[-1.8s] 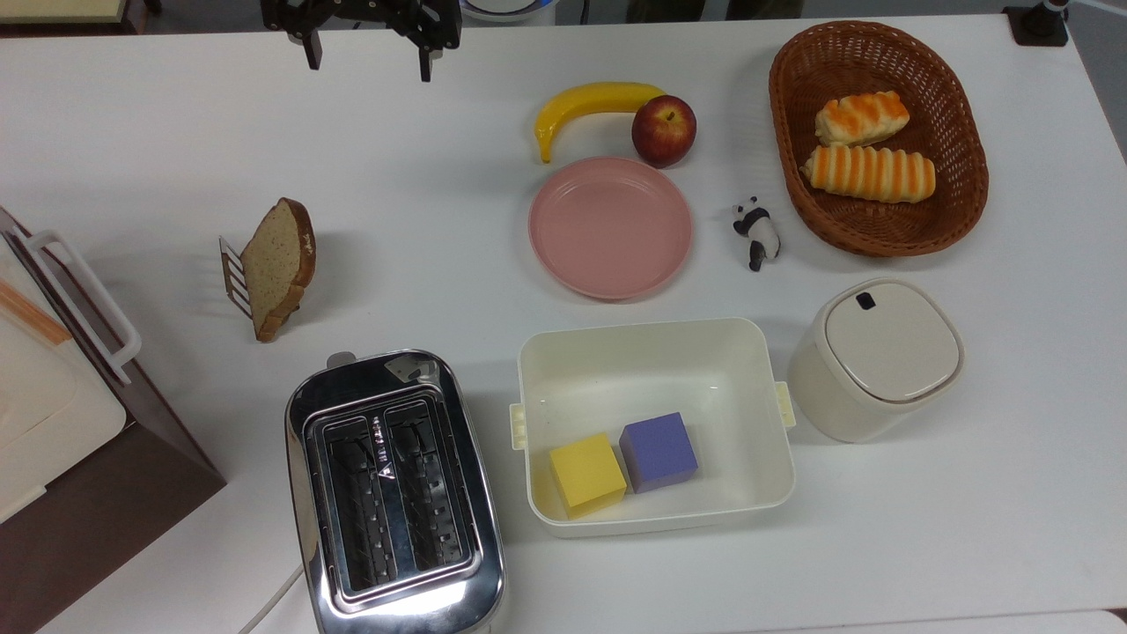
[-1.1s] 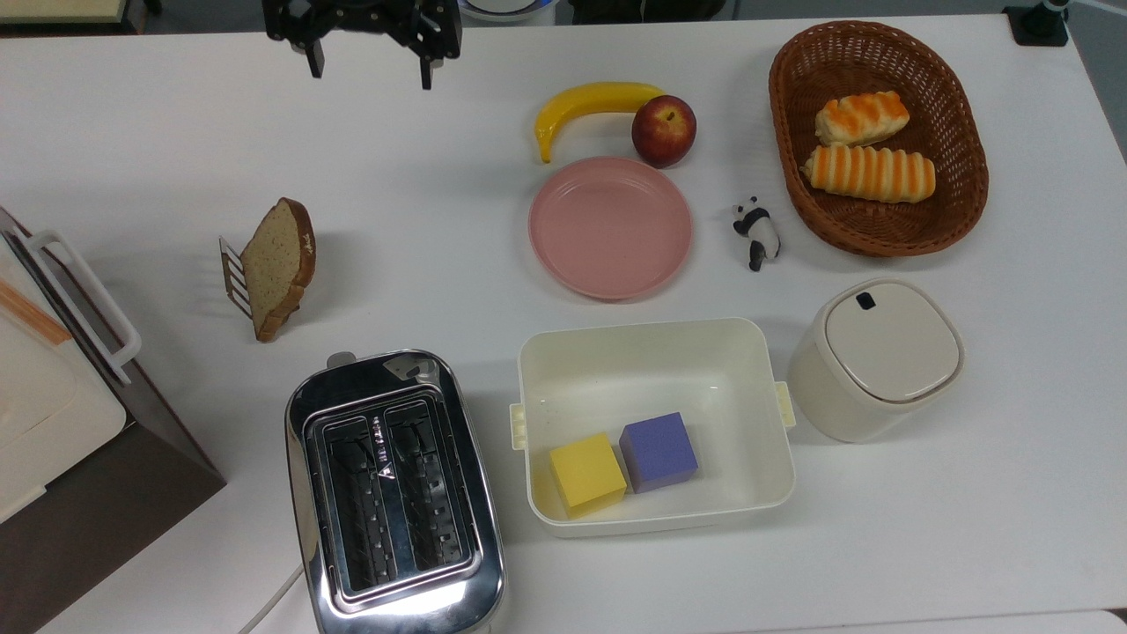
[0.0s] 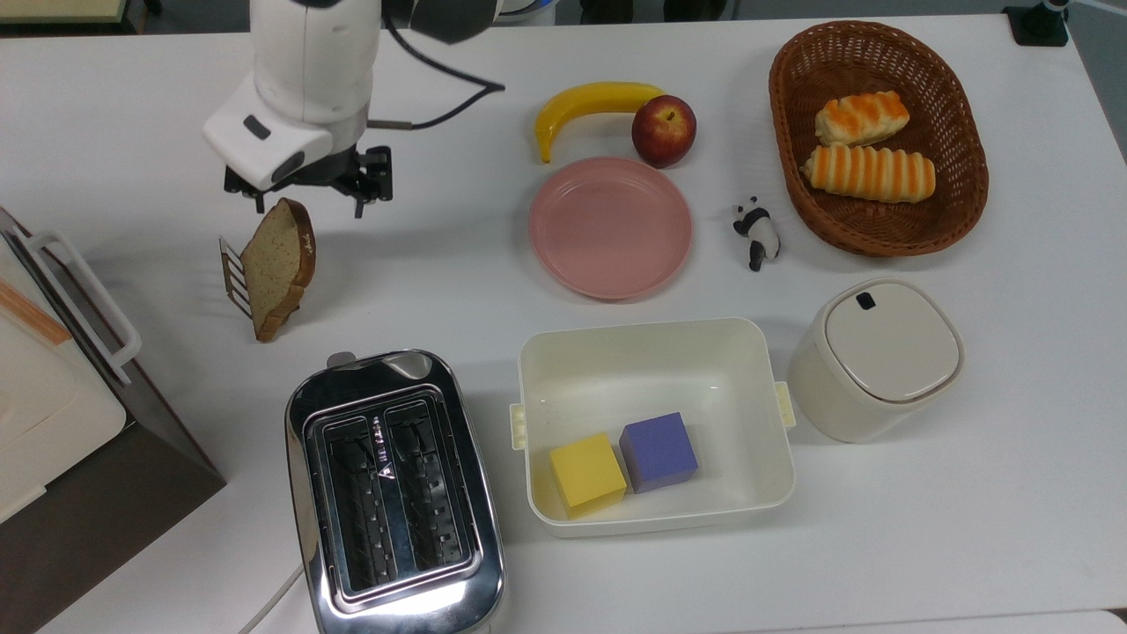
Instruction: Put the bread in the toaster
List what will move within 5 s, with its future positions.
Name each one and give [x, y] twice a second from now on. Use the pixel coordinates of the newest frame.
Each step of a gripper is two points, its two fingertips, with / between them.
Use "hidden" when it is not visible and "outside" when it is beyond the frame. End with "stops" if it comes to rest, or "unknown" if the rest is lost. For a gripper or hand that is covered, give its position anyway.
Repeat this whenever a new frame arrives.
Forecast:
slice of bread: [278, 266] [278, 266] [264, 267] [202, 262] [204, 263] [297, 326] [392, 408] [420, 435] [417, 409] [413, 415] [417, 427]
gripper: [267, 205]/[355, 209] [244, 226]/[326, 231] [264, 233]/[283, 233] [200, 210]/[213, 211] [192, 187]/[205, 188] [286, 250]/[301, 251] [413, 346]/[427, 347] [426, 364]/[437, 365] [425, 338]/[445, 340] [421, 339]/[438, 340] [427, 354]/[439, 354]

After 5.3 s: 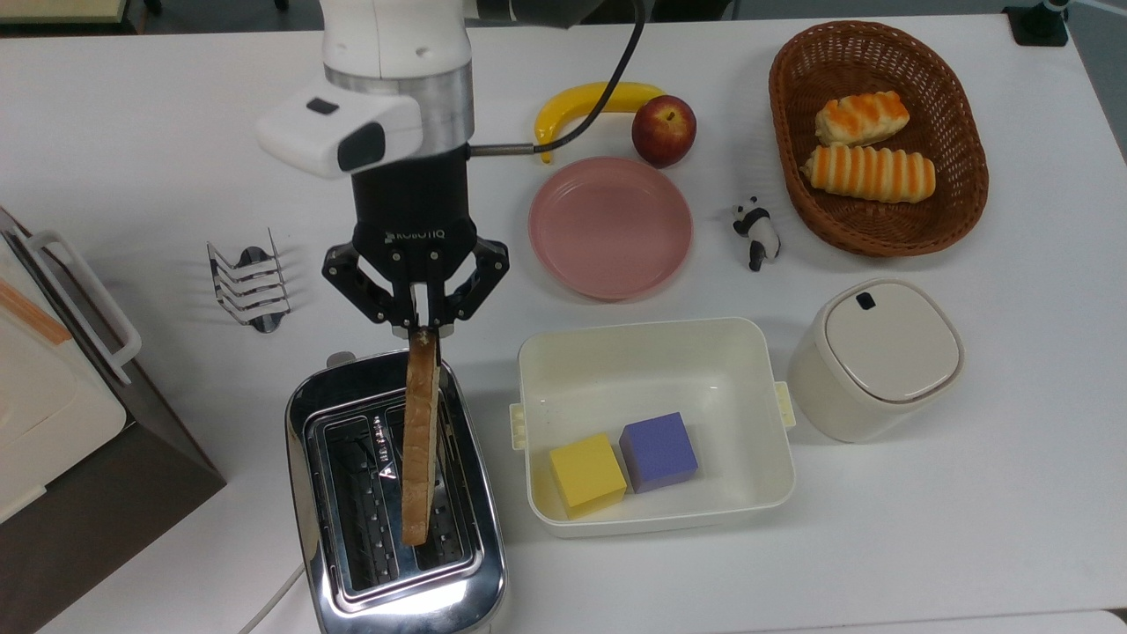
slice of bread: [421, 437] [423, 451] [424, 468] [424, 470] [424, 470] [424, 470] [423, 473] stops
gripper: [420, 361]/[432, 361] [414, 372]/[443, 370] [398, 371]/[445, 369] [368, 361]/[431, 359] [361, 367]/[420, 366] [386, 393]/[419, 392] [404, 393]/[416, 393] [395, 393]/[432, 391] [392, 398]/[439, 396] [398, 401]/[441, 399] [406, 399]/[423, 398]

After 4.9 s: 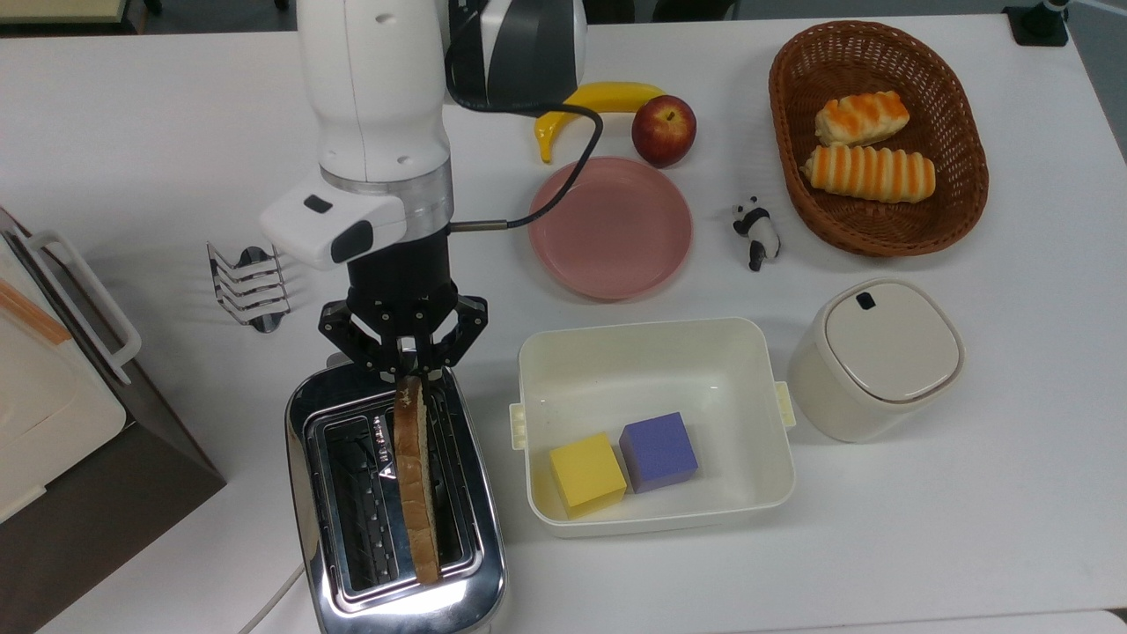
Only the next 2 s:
slice of bread: [416, 477] [410, 455] [420, 464] [432, 484] [437, 491]
gripper: [407, 400]/[424, 399] [401, 372]/[420, 371] [397, 371]/[425, 370] [384, 362]/[437, 361] [360, 187]/[461, 192]

